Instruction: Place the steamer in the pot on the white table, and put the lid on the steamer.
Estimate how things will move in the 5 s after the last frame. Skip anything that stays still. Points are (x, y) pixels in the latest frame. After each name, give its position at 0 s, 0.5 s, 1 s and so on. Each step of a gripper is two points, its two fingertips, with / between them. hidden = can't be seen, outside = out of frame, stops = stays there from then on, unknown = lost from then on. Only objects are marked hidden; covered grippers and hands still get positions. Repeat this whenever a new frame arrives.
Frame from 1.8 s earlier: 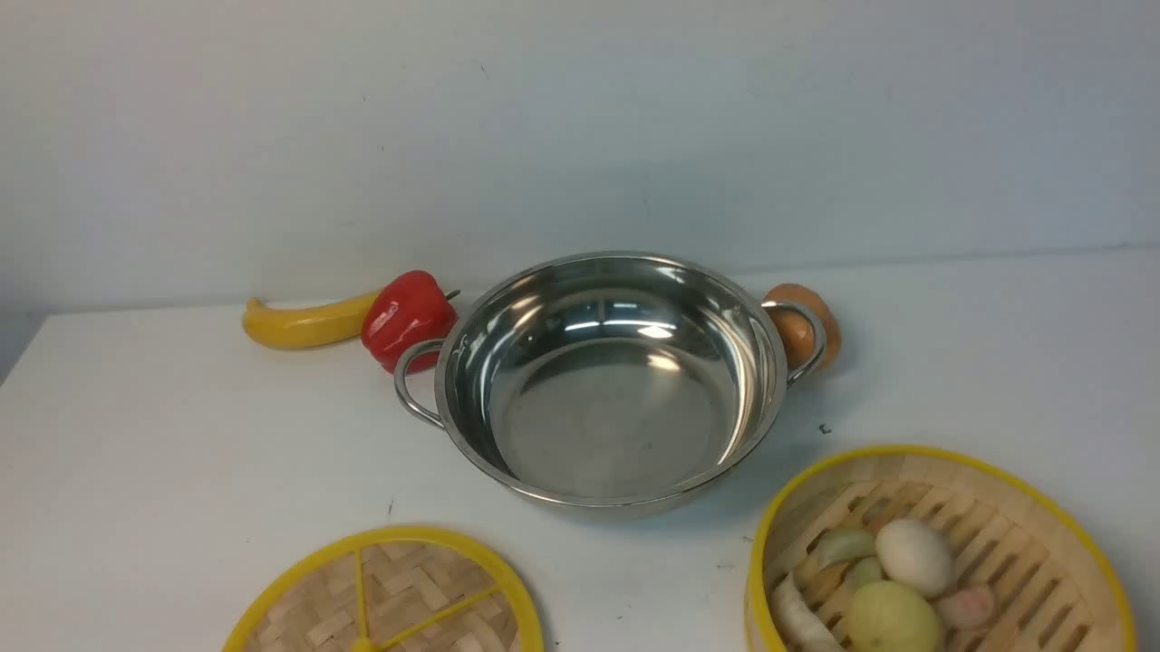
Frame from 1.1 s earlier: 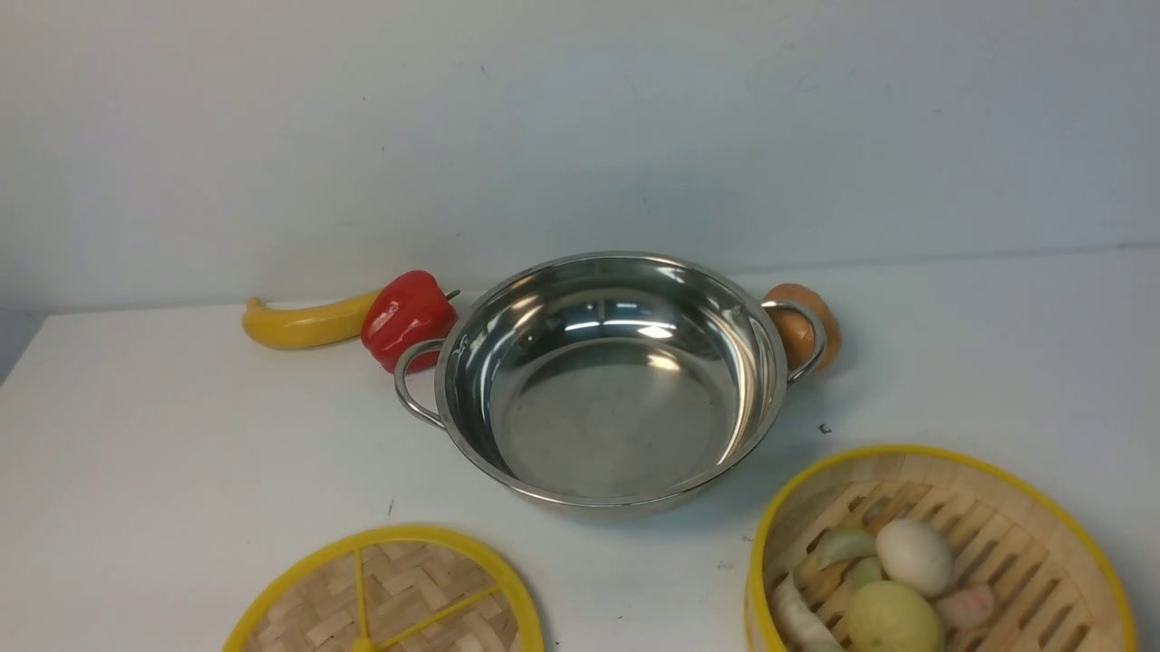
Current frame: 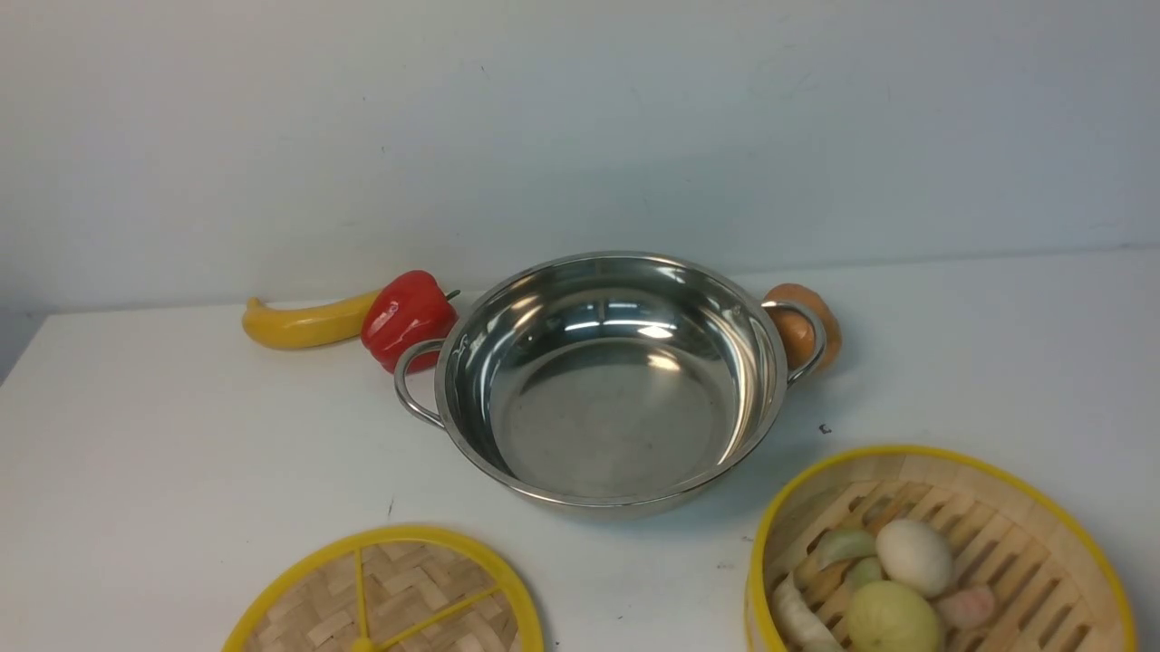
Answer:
robot's right gripper: outside outside outside outside outside outside outside (1158, 583)/outside (1105, 519)/outside (1093, 544)/(1155, 530) (1054, 591)/(1099, 573)

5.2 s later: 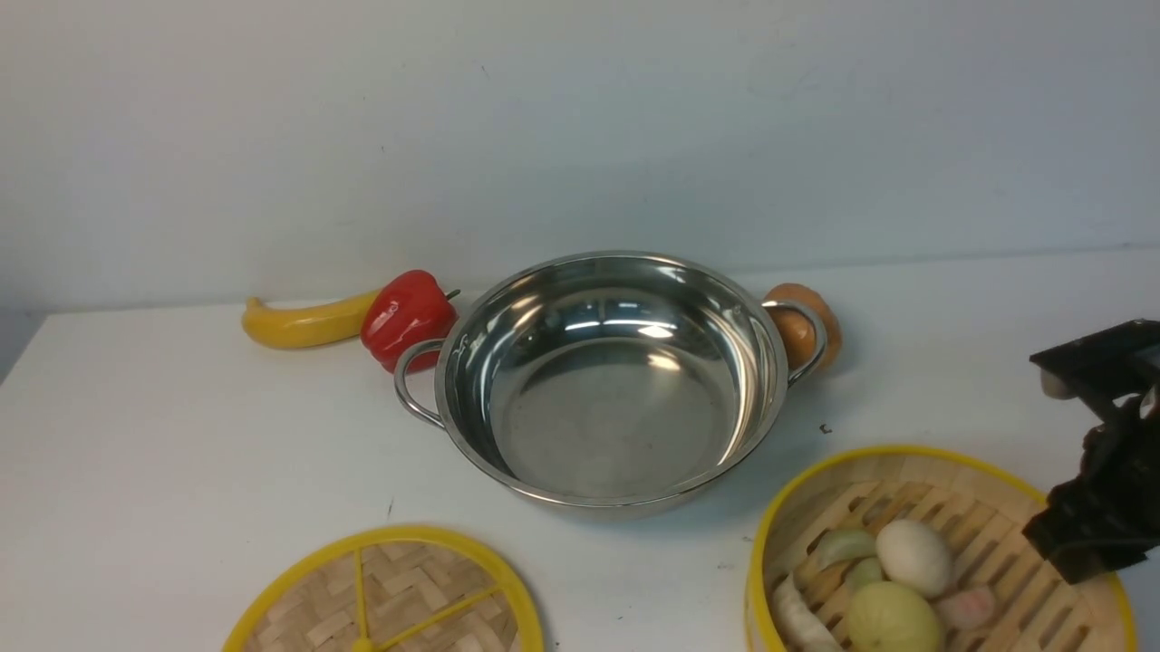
bamboo steamer with food: (942, 594) (942, 594) (948, 594) (965, 572) (932, 465) (839, 340) (652, 263) (625, 324) (621, 339) (621, 361) (614, 375)
robot's right gripper: (1072, 574)/(1109, 559) (1073, 582)/(1106, 569) (1082, 584)/(1095, 579) (1101, 574)/(1108, 571) (1104, 400)/(1112, 397) (964, 276)/(970, 274) (763, 213)/(768, 211) (723, 283)/(728, 281) (722, 294)/(727, 293) (718, 330)/(723, 328) (696, 327)/(732, 314)

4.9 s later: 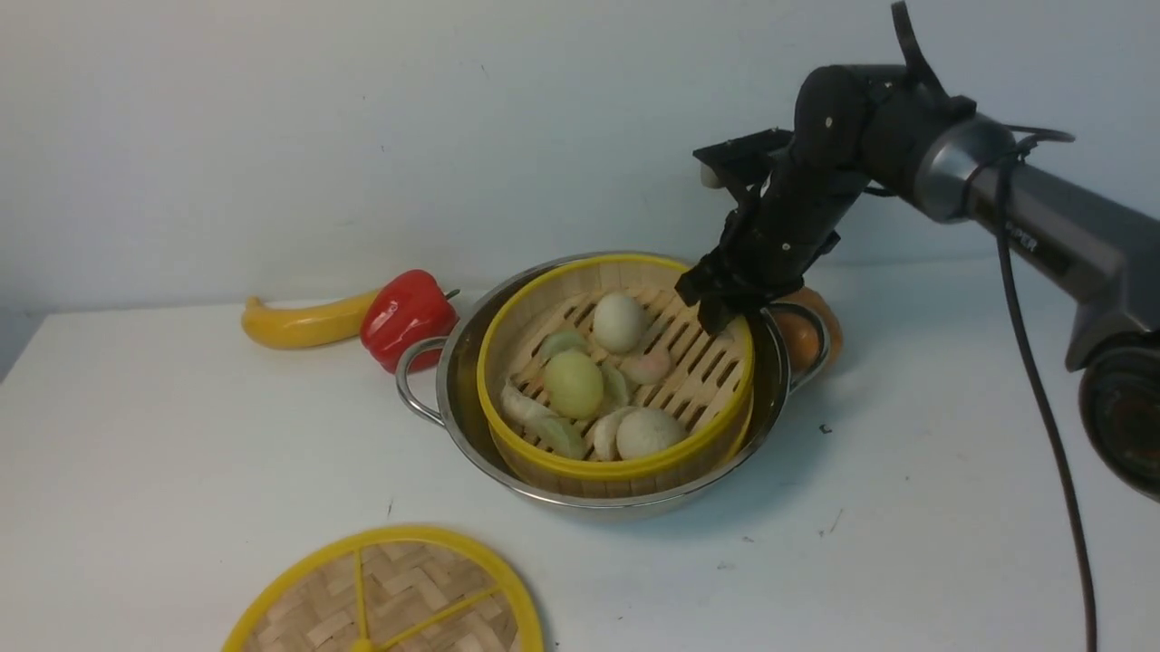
robot's right gripper: (705, 330)/(729, 320) (687, 152)/(741, 132) outside outside outside outside (1073, 65)/(1116, 56) outside outside outside outside

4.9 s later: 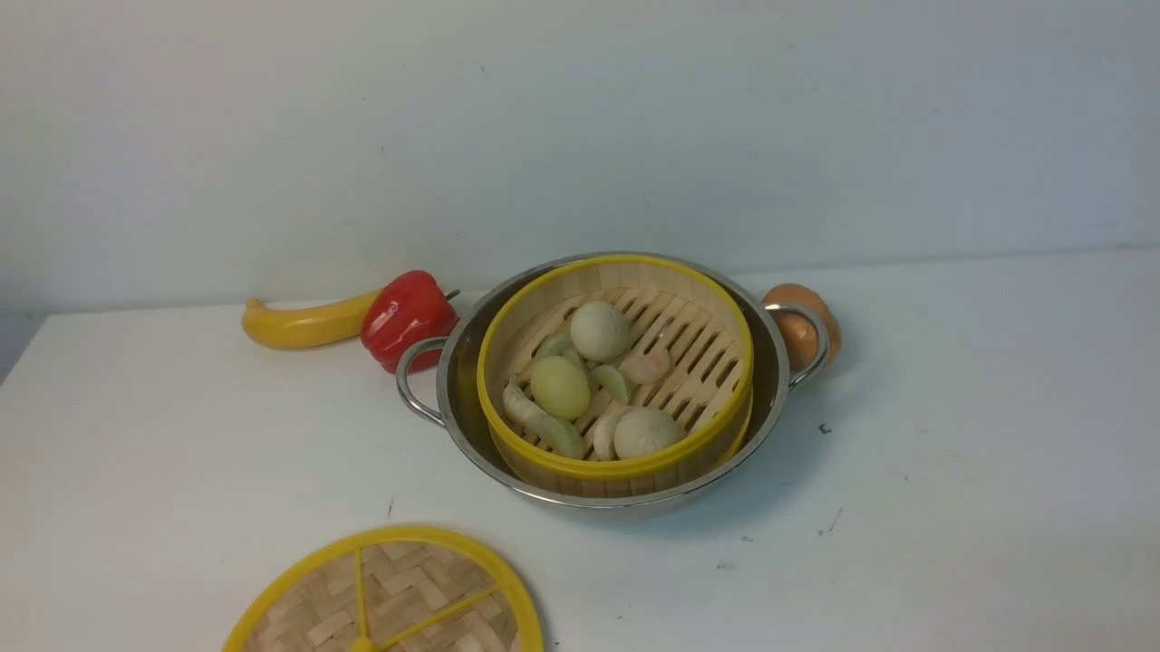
robot's left gripper: outside outside outside outside/(13, 616) outside outside (106, 549)/(150, 546) (269, 592)/(307, 601) (331, 601)/(371, 619) (378, 610)/(419, 625) (394, 616)/(407, 620)

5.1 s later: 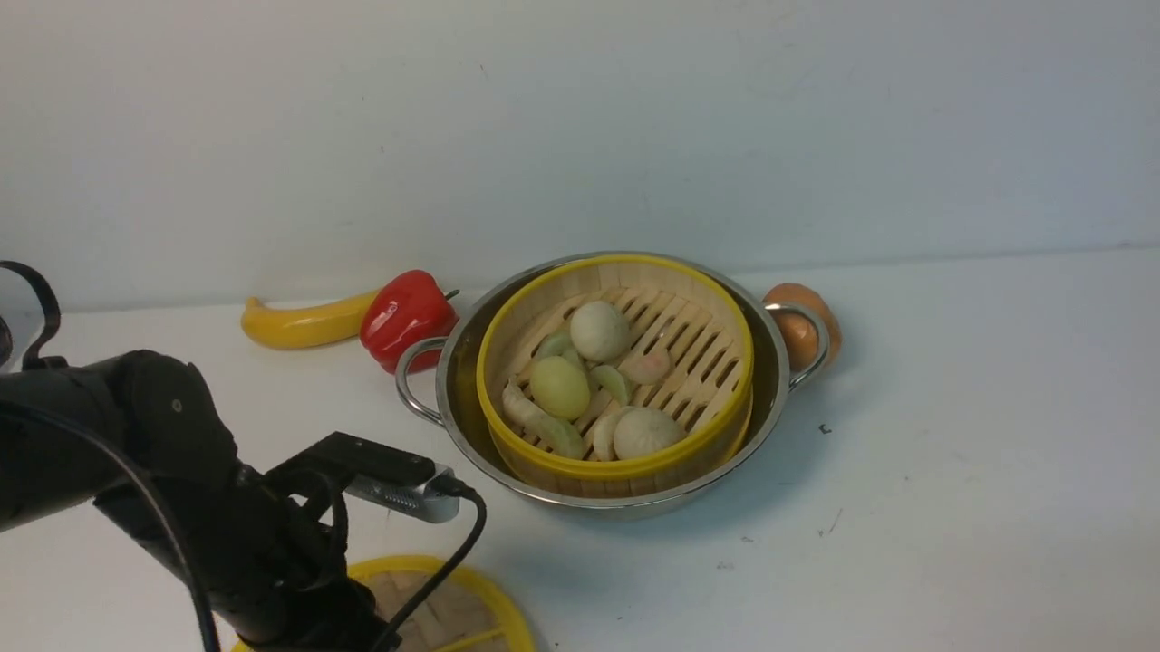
bamboo steamer with food: (614, 375) (614, 375) (614, 375) (614, 375) (614, 375) (617, 375) (626, 379) (628, 389) stops
yellow-rimmed woven lid: (373, 650) (353, 511) (460, 447) (566, 384) (609, 359) (614, 352) (626, 357) (627, 366) stops
robot's left gripper: (385, 629)/(398, 634) (352, 416)/(367, 422) (549, 264)/(562, 270) (607, 259)/(618, 265) (624, 279)/(635, 286) (637, 277)/(647, 284) (652, 281)/(662, 289) (645, 301)/(681, 331) (617, 298)/(666, 337) (609, 302)/(657, 347) (639, 296)/(657, 311)

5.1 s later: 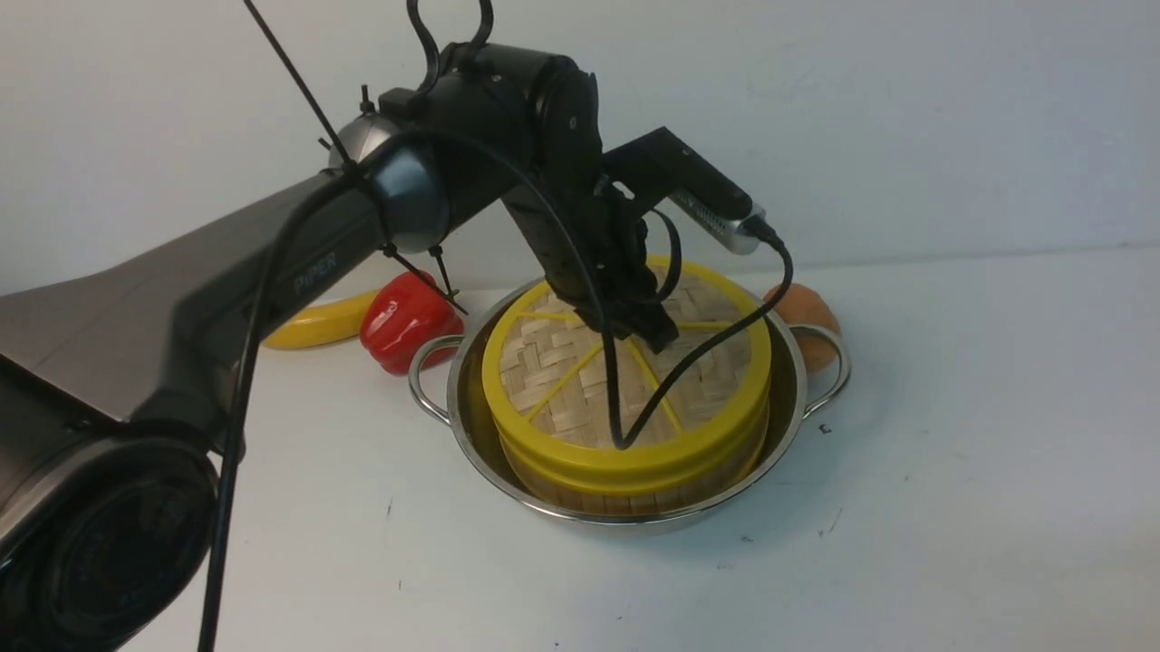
yellow-rimmed woven lid: (627, 371) (627, 372) (627, 373) (622, 384) (611, 397) (630, 386) (627, 381) (620, 386) stops
robot's left gripper: (645, 296)/(656, 305) (641, 289)/(668, 313) (654, 290)/(667, 301) (648, 305)/(659, 315) (635, 318)/(648, 329) (658, 311)/(671, 321) (648, 294)/(661, 305) (639, 308)/(651, 319) (643, 315)/(655, 325) (645, 323)/(661, 336) (646, 329)/(660, 340)

